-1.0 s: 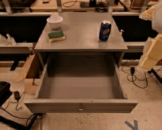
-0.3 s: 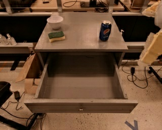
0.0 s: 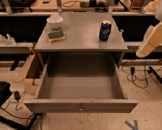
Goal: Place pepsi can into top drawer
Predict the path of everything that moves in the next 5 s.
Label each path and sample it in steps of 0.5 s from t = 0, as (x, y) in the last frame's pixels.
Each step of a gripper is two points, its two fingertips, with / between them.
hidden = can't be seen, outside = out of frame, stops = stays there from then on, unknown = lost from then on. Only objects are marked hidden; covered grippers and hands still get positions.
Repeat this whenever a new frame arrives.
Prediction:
robot gripper: (139, 54)/(145, 9) (135, 45)/(147, 9) (127, 44)/(143, 15) (124, 43)/(141, 16) (122, 41)/(139, 16) (116, 38)/(134, 16) (107, 35)/(123, 18) (101, 34)/(116, 21) (99, 34)/(112, 23) (98, 31)/(104, 25) (98, 28)/(101, 24)

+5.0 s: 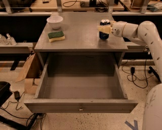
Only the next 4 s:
blue Pepsi can: (105, 29) (104, 28) (104, 30) (99, 44) (95, 60) (91, 63) (81, 68) (76, 71) (75, 73)
robot gripper: (98, 28)/(101, 24) (97, 28)/(101, 22) (96, 31)/(100, 23) (92, 45)/(95, 37) (88, 61)/(91, 54) (84, 64)/(87, 56) (75, 68)/(77, 61) (70, 72)/(72, 65) (69, 73)/(71, 67)

